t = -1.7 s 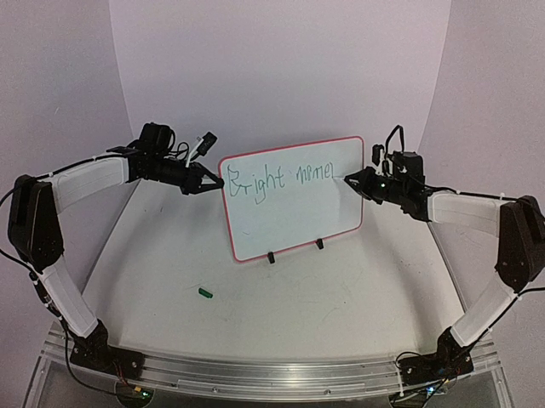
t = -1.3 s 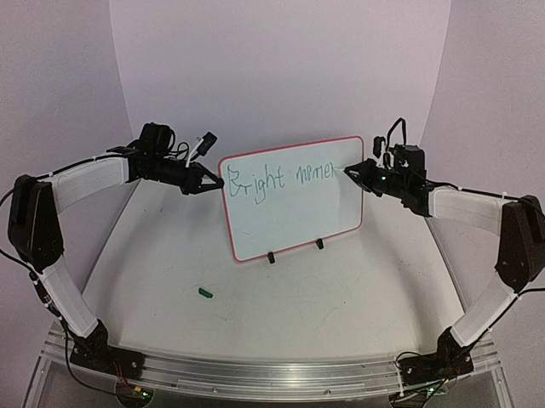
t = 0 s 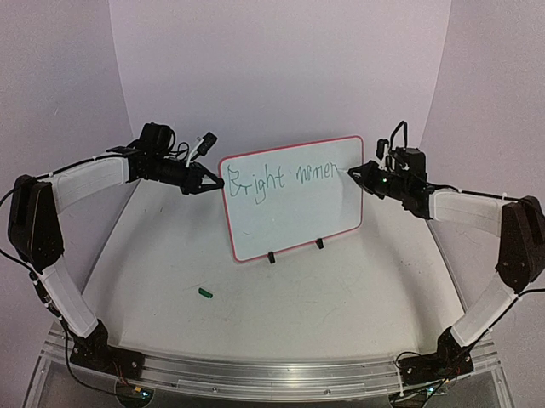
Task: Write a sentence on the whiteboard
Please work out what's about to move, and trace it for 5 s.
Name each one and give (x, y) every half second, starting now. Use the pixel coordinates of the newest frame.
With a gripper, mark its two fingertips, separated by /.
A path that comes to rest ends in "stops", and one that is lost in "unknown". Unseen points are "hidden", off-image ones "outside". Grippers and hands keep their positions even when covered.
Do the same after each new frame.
white marker pen: (347, 172) (349, 173) (353, 172) (356, 170) (353, 169) (353, 168) (354, 169) (357, 165) (355, 164) (353, 164) (354, 175)
right gripper: (348, 170)/(347, 173) (350, 172)/(349, 175) (354, 170)/(353, 173) (357, 168)/(356, 171) (354, 167)/(353, 170) (353, 166)/(353, 170) (354, 168)/(354, 171) (358, 164)/(357, 167) (356, 162)/(355, 165) (354, 162)/(353, 166) (355, 173)/(354, 177)

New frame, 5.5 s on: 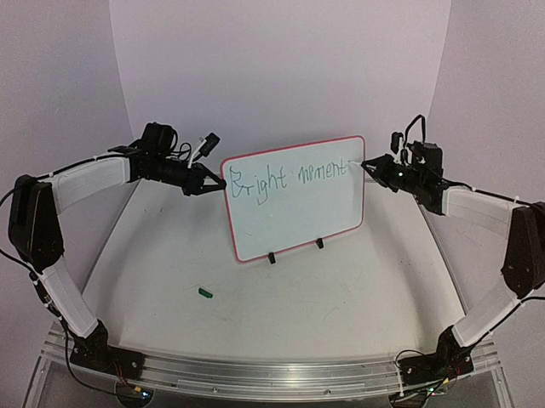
white marker pen: (361, 164) (363, 163) (362, 163) (359, 165) (361, 166) (362, 169) (361, 171) (352, 170) (343, 170) (295, 205) (265, 224)
right gripper: (362, 162)/(361, 166) (364, 161)/(363, 165) (363, 162)/(362, 165) (360, 163)/(359, 167) (362, 165)/(361, 168) (363, 167)/(362, 171) (362, 169)/(361, 173) (352, 169)/(352, 172) (343, 168)/(342, 172) (295, 203)/(295, 206) (265, 222)/(265, 226)

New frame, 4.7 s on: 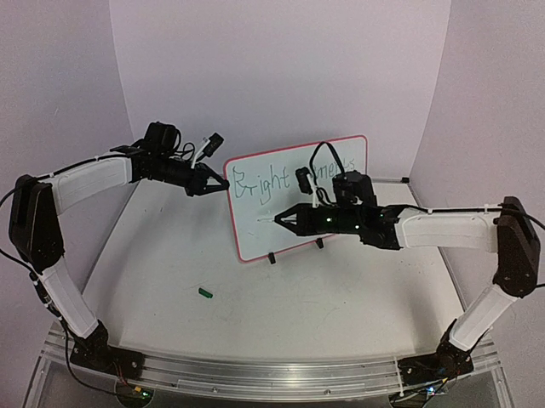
white marker pen: (275, 219) (262, 225) (261, 224) (256, 227) (258, 230) (259, 224) (260, 226) (263, 224) (264, 214) (263, 213) (267, 225)
right gripper: (275, 218)/(275, 221) (262, 223)/(262, 227) (260, 222)/(260, 226) (256, 226)/(256, 229) (258, 228)/(258, 231) (258, 223)/(258, 226) (259, 224)/(259, 227) (263, 223)/(263, 226) (264, 212)/(263, 215) (263, 212)/(262, 215) (267, 223)/(266, 227)

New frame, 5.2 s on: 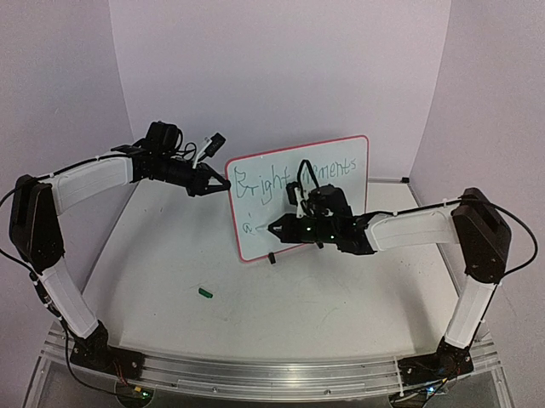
white marker pen: (268, 228) (268, 227) (265, 220) (265, 220) (266, 219) (268, 217) (270, 215) (273, 220) (275, 224) (274, 222) (273, 220)
right gripper: (268, 226)/(268, 229) (268, 225)/(268, 229) (264, 218)/(264, 222) (264, 219)/(264, 222) (266, 218)/(266, 221) (268, 216)/(268, 219) (270, 213)/(269, 217) (273, 218)/(272, 222) (275, 223)/(275, 226) (273, 220)/(273, 224) (272, 218)/(272, 221)

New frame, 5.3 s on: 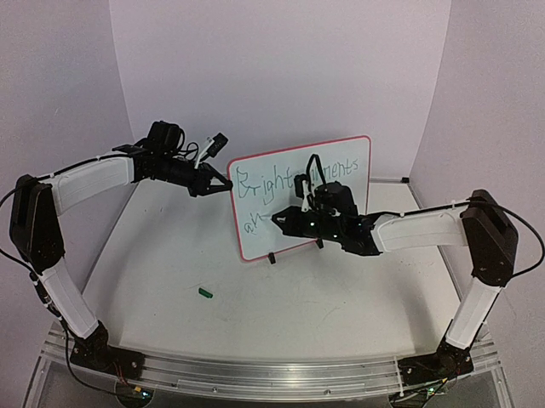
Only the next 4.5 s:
white marker pen: (272, 218) (276, 225) (277, 225) (278, 224) (280, 218) (279, 218) (277, 224) (278, 225) (282, 226) (284, 227)
right gripper: (272, 217)/(272, 220) (276, 223)/(276, 227) (277, 224)/(276, 227) (278, 223)/(278, 226) (280, 216)/(279, 220) (279, 216)/(278, 220) (277, 222)/(277, 225) (278, 223)/(278, 226) (282, 225)/(282, 228) (284, 225)/(284, 229)

